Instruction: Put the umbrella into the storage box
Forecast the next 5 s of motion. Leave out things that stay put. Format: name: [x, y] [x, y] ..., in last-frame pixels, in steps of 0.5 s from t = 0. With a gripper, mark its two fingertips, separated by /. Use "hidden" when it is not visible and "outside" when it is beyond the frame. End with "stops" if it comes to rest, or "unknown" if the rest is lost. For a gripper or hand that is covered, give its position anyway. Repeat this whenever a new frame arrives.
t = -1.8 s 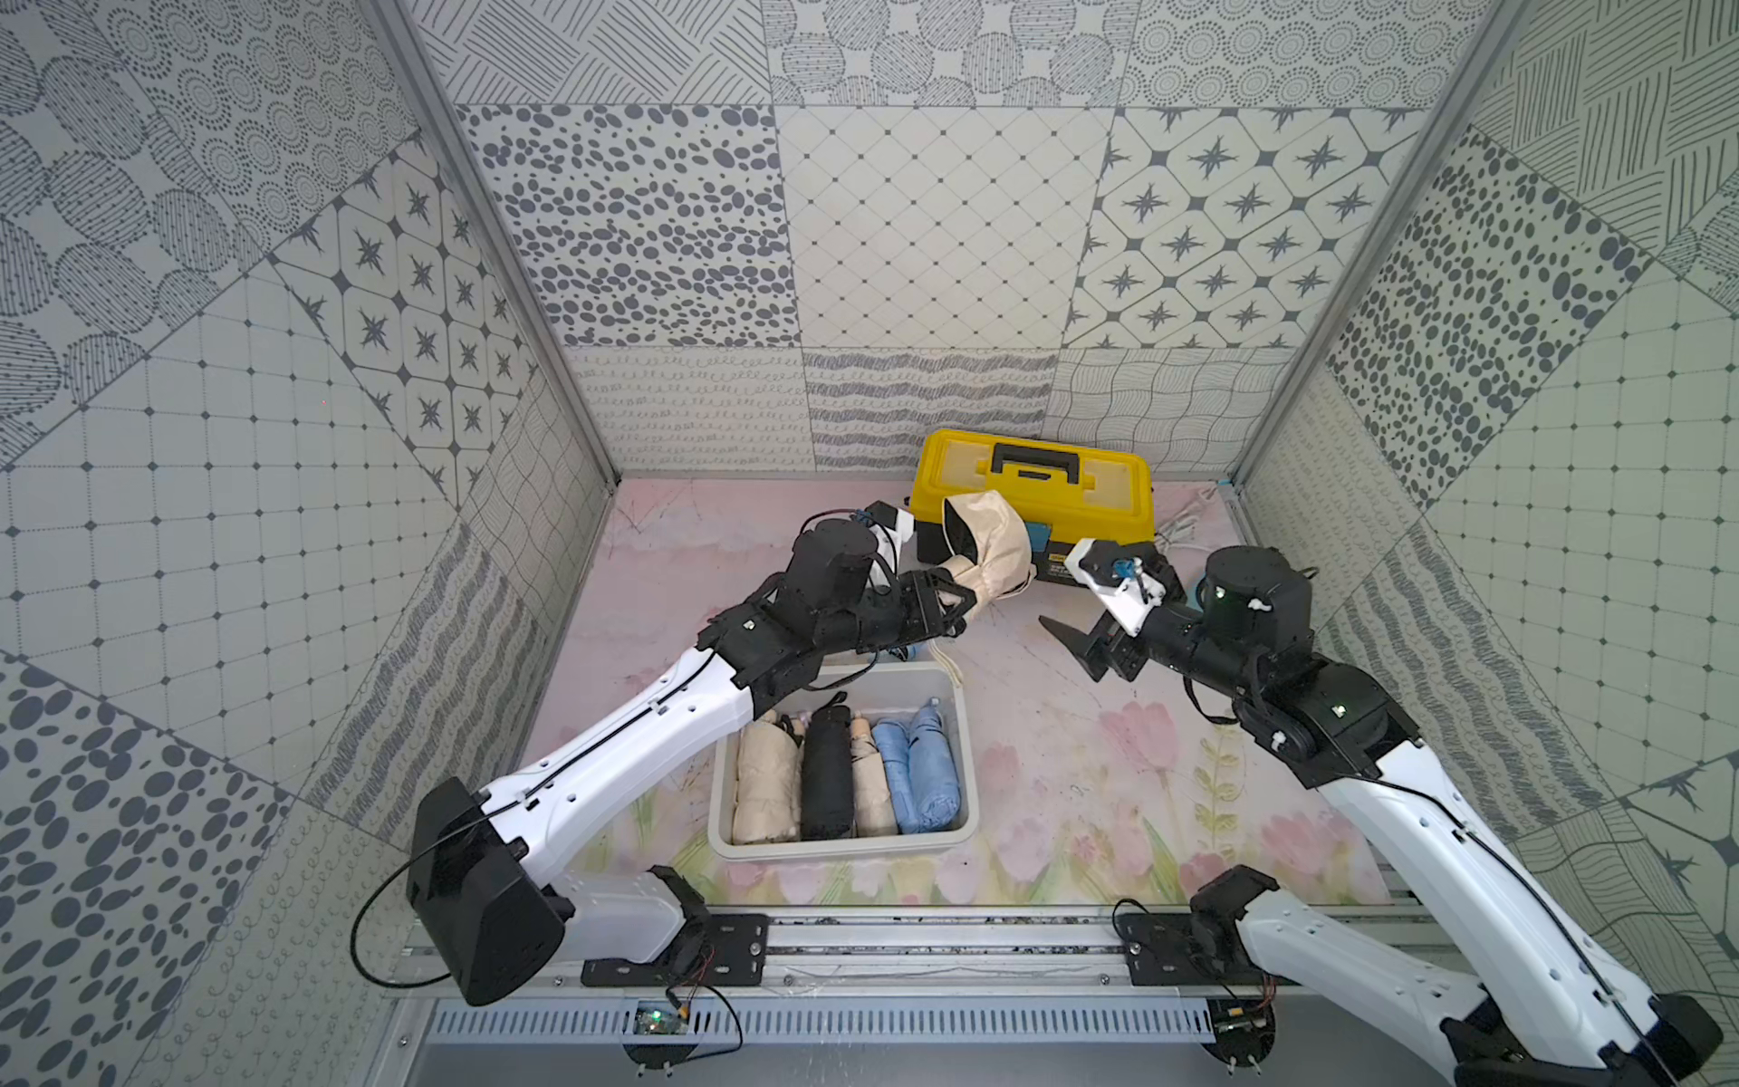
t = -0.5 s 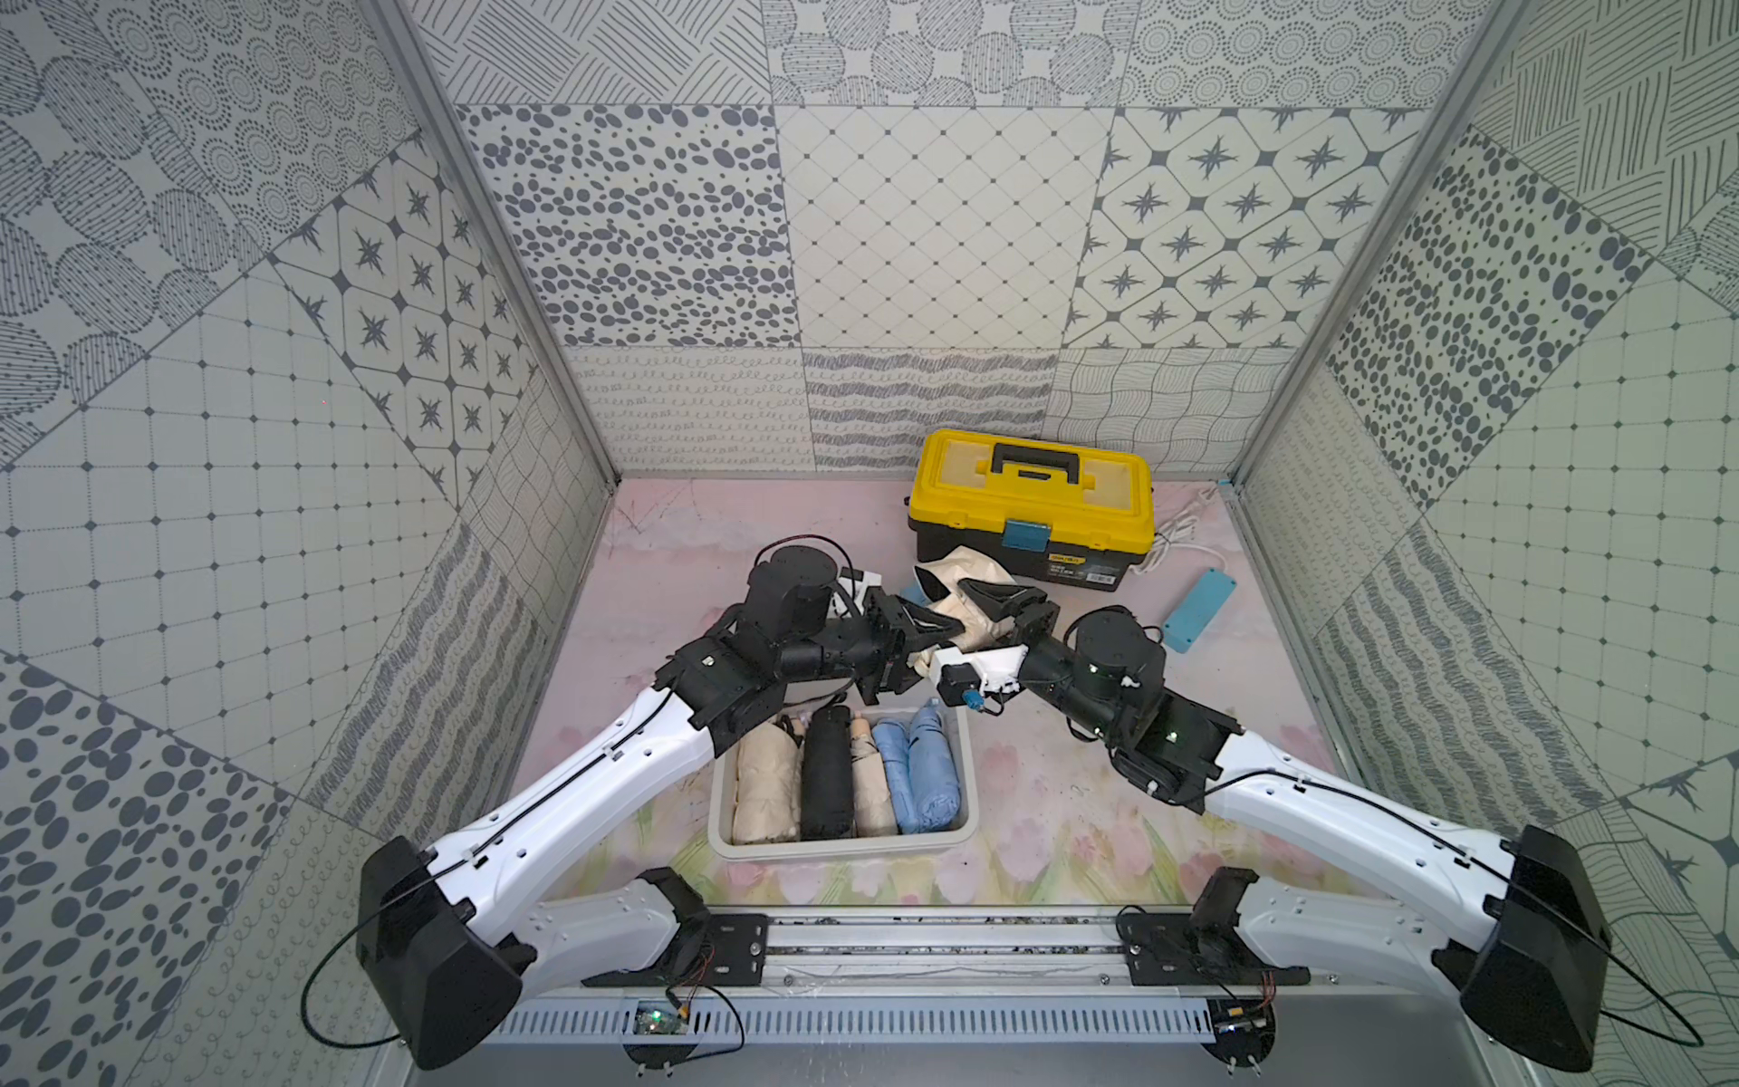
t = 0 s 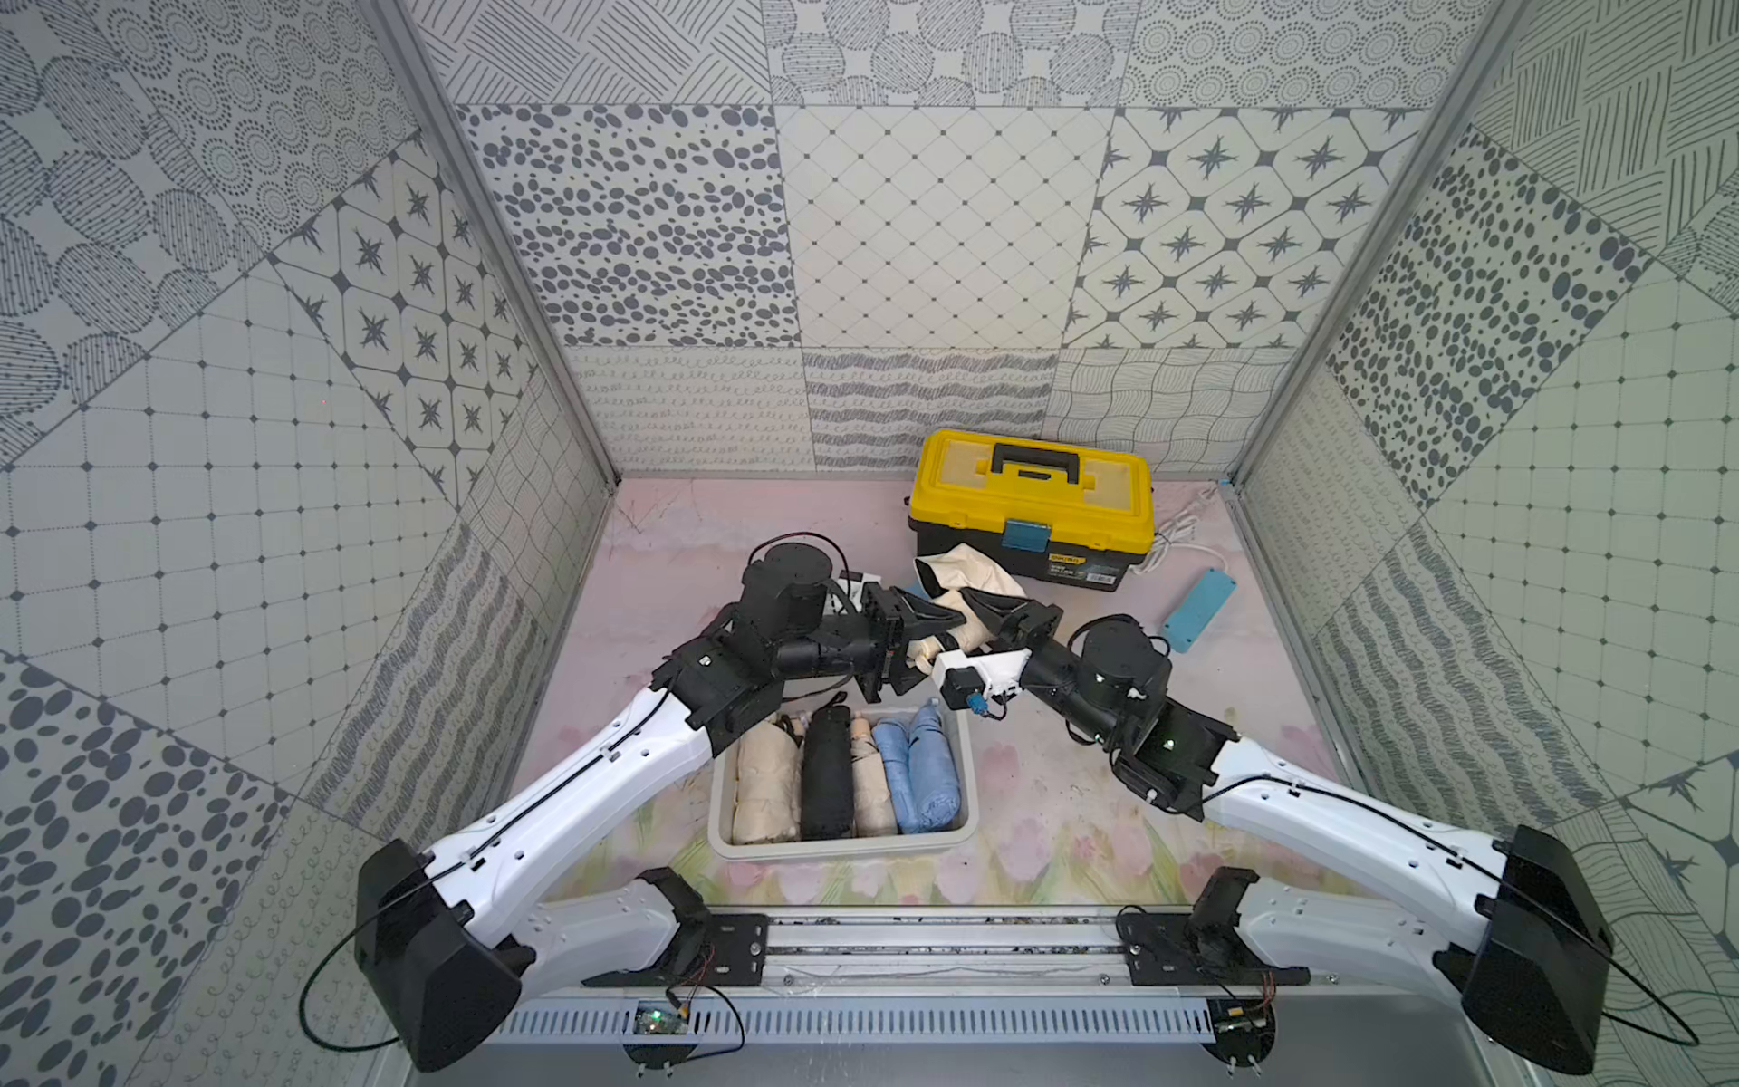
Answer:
beige folded umbrella: [959, 603] [959, 644] [940, 672] [920, 716] [888, 750] [868, 769] stops
robot's left gripper: [956, 648]/[963, 616] [922, 662]/[934, 595] [803, 667]/[838, 611] [734, 731]/[784, 684] [717, 756]/[773, 715] [717, 752]/[775, 712] [726, 726]/[782, 687] [757, 671]/[811, 637] [827, 606]/[884, 594] [883, 583]/[938, 591] [895, 584]/[947, 604]
robot's right gripper: [956, 617]/[964, 590] [966, 656]/[978, 628] [927, 707]/[947, 684] [895, 713]/[920, 708] [875, 757]/[913, 755] [891, 734]/[932, 730] [867, 780]/[897, 768] [879, 712]/[929, 695] [983, 639]/[1031, 644] [1007, 630]/[1054, 640] [1016, 631]/[1064, 643]

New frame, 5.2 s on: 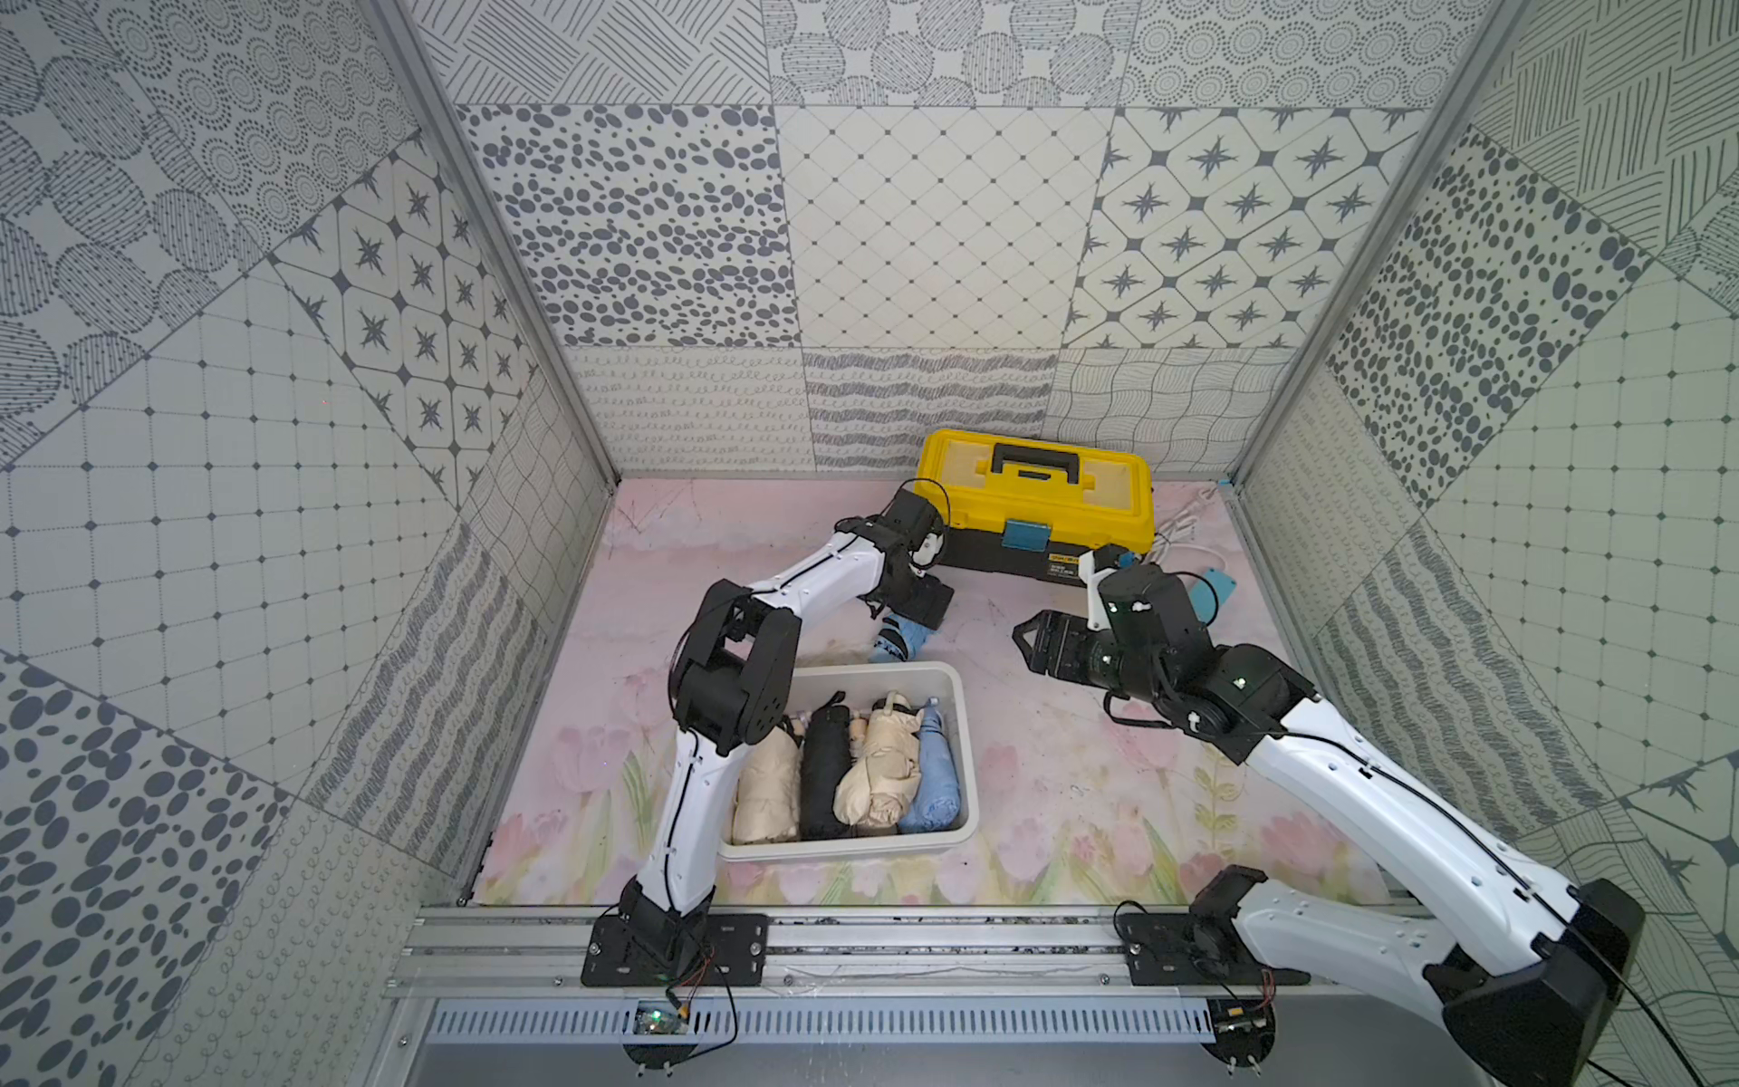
light blue folded umbrella: [910, 617] [905, 617] [886, 603] [880, 554] [894, 569] [905, 582] [904, 581] [903, 586] [921, 620] [880, 690] [864, 707]
robot's left gripper: [893, 590]/[941, 611] [904, 598]/[928, 611] [890, 575]/[914, 588] [871, 517]/[899, 522] [881, 547]/[902, 537] [896, 562]/[910, 549] [893, 561]/[907, 547] [850, 557]/[885, 533] [791, 567]/[846, 591] [819, 638]/[857, 720] [834, 673]/[858, 755]
robot's right gripper: [1017, 631]/[1065, 642] [1021, 629]/[1068, 641] [1029, 625]/[1075, 638] [1016, 617]/[1060, 627] [940, 604]/[972, 611] [893, 617]/[921, 624] [889, 612]/[902, 616] [905, 611]/[919, 605] [953, 651]/[962, 625] [930, 697]/[927, 666] [908, 709]/[902, 678]

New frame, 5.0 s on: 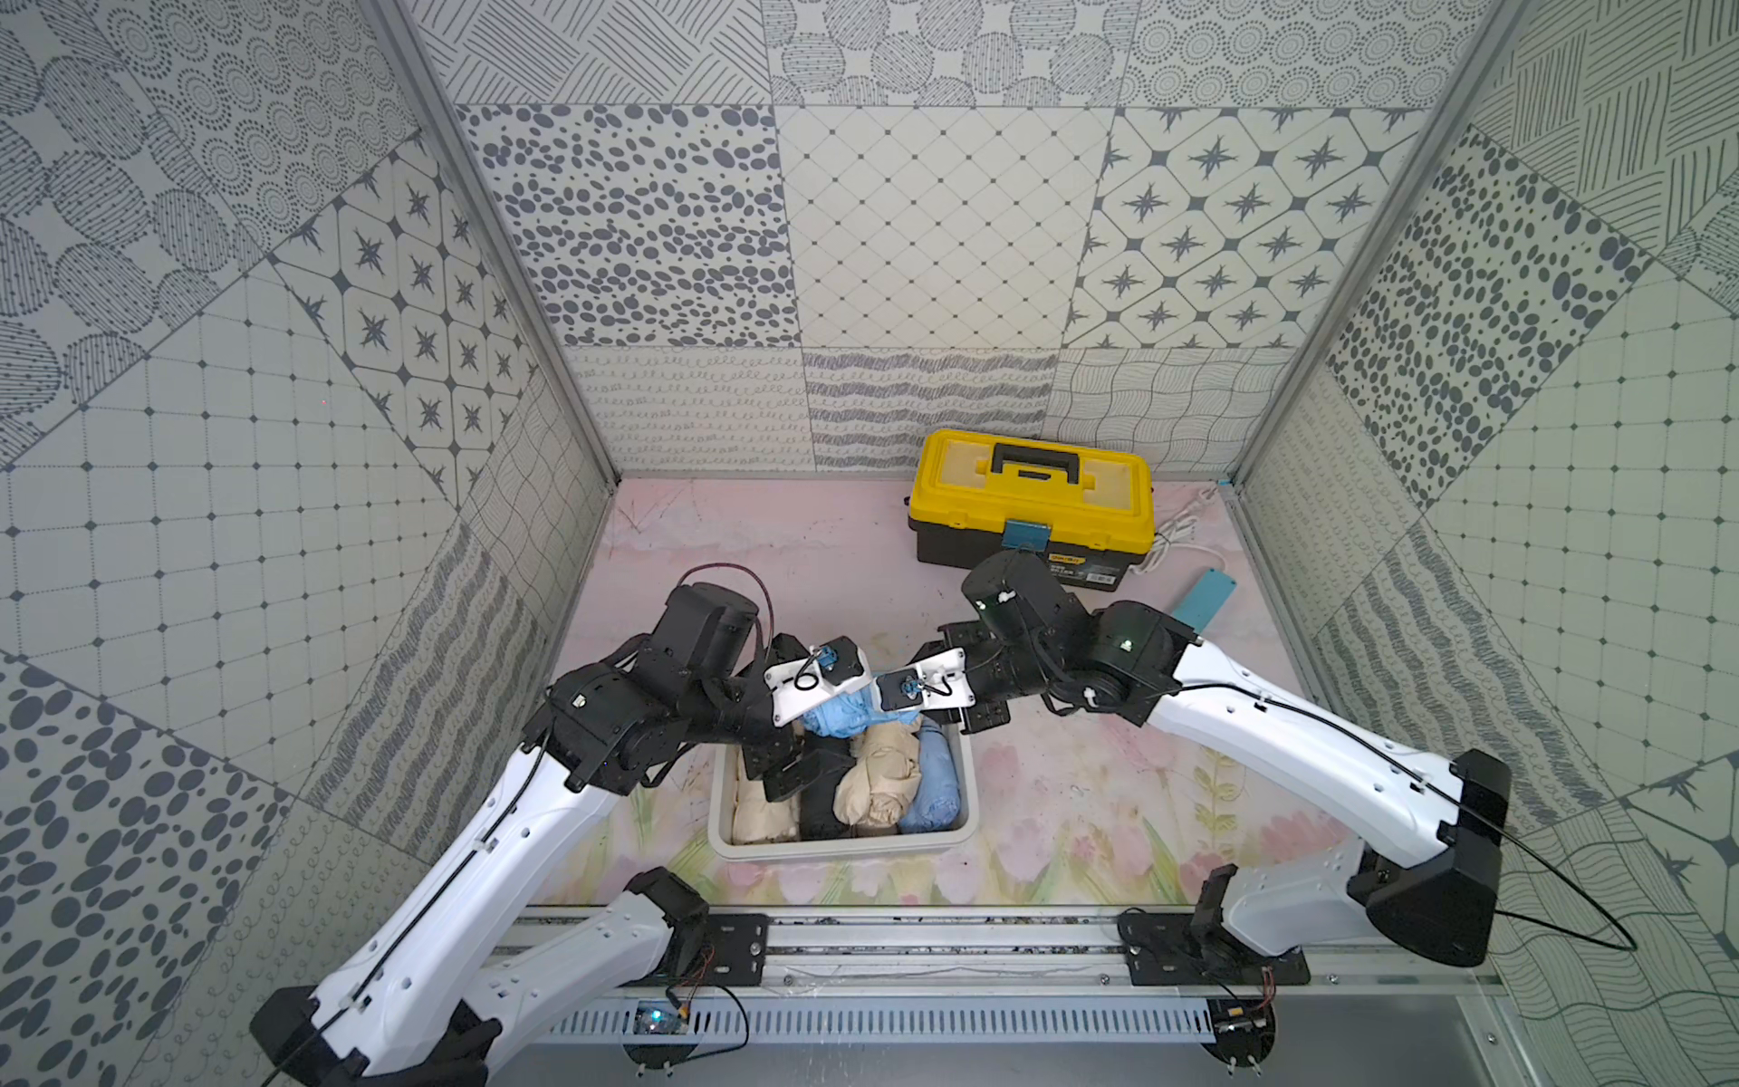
beige folded umbrella: [880, 764] [880, 764] [880, 764] [880, 764] [880, 764] [885, 763] [901, 753] [916, 742] stops
light blue folded umbrella: [864, 707] [861, 711] [866, 710] [864, 703] [837, 687] [823, 692] [839, 709] [852, 712] [850, 722] stops
white storage box: [842, 761] [842, 761] [842, 761] [842, 761] [842, 761] [848, 760] [867, 748] [883, 735] stops
robot's left gripper: [834, 672]/[858, 755] [844, 682]/[859, 732] [846, 702]/[853, 728] [838, 706]/[847, 731] [796, 694]/[814, 710] [797, 723]/[818, 734] [805, 740]/[827, 752] [816, 755]/[838, 766] [815, 754]/[853, 774] [821, 741]/[889, 780] [778, 658]/[850, 661]
robot's right gripper: [909, 709]/[902, 678] [905, 719]/[898, 688] [902, 727]/[895, 687] [938, 739]/[944, 653] [970, 688]/[1010, 677] [943, 717]/[973, 716] [972, 693]/[982, 694] [981, 688]/[992, 689] [983, 689]/[994, 691] [983, 689]/[994, 691] [979, 661]/[1021, 664]

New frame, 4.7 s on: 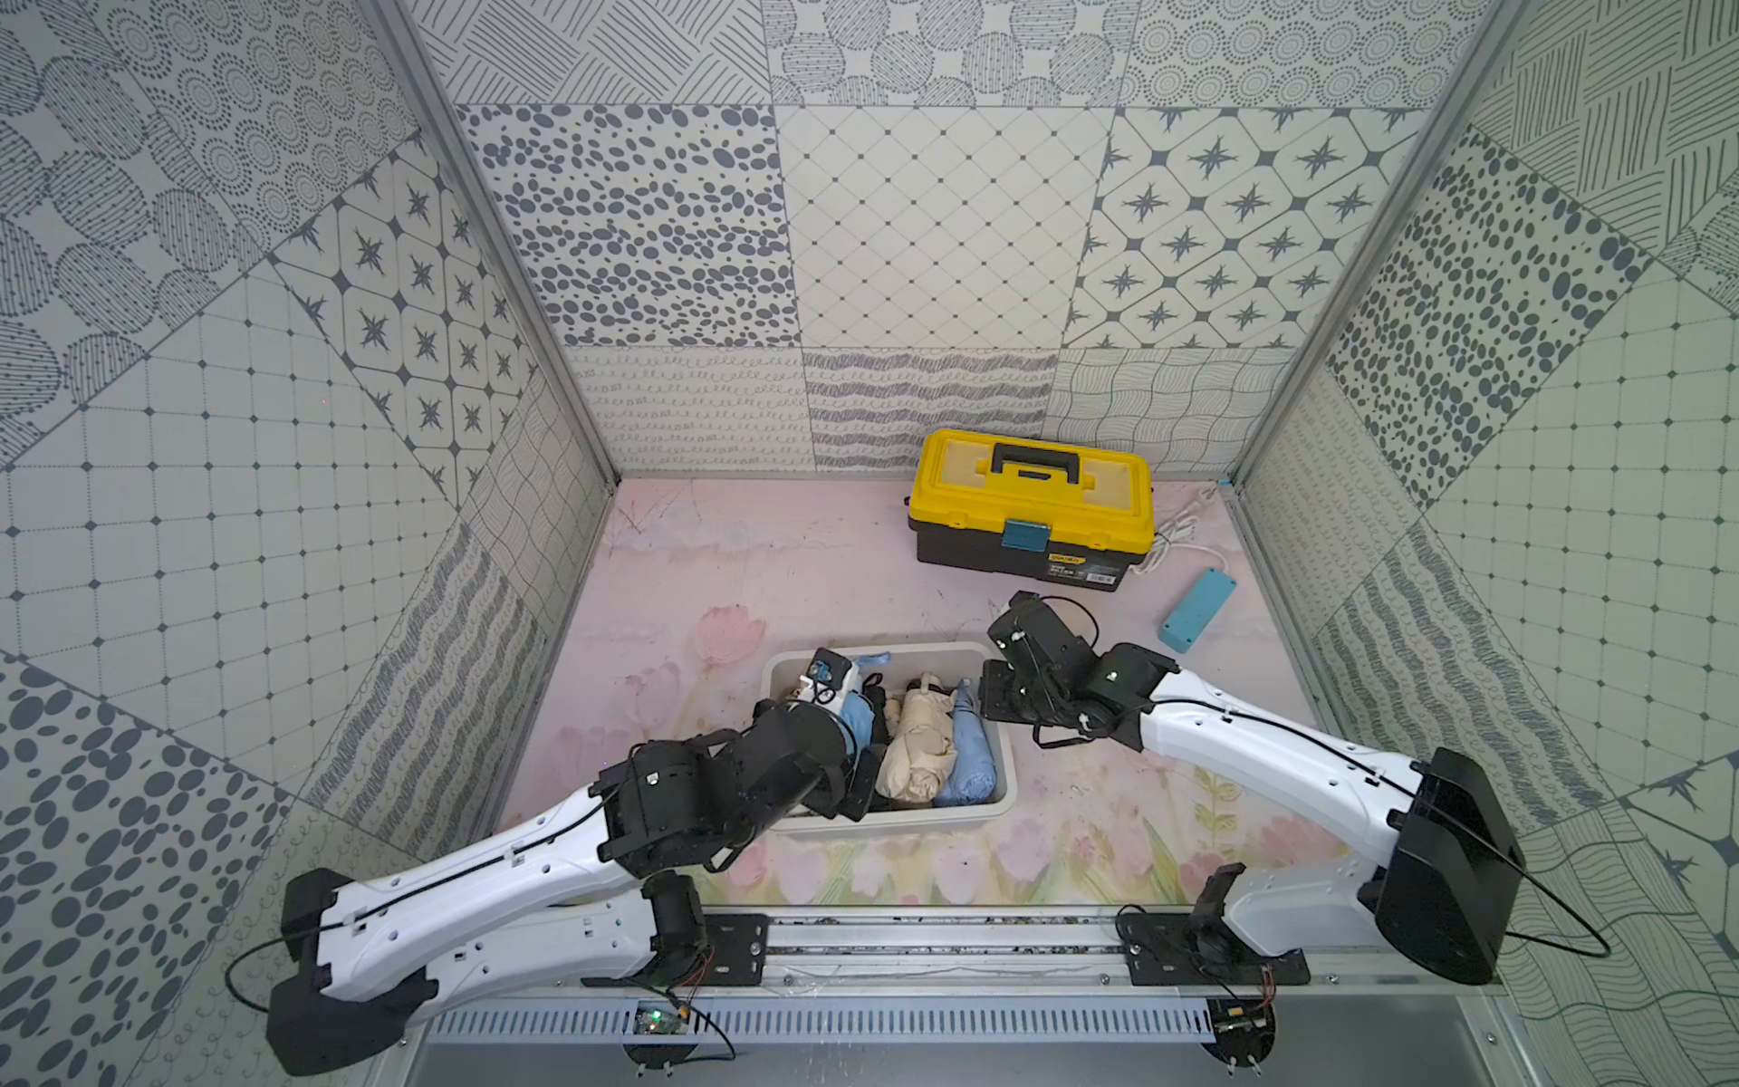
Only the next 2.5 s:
robot's left gripper: [819, 714]/[890, 747] [730, 643]/[803, 630] [671, 653]/[734, 626] [675, 671]/[738, 651] [692, 654]/[754, 643] [696, 643]/[758, 635]
robot's right gripper: [982, 689]/[995, 691] [1037, 628]/[1090, 635] [1153, 663]/[1216, 679] [1137, 621]/[1195, 628] [1109, 621]/[1164, 621] [1099, 618]/[1160, 616]

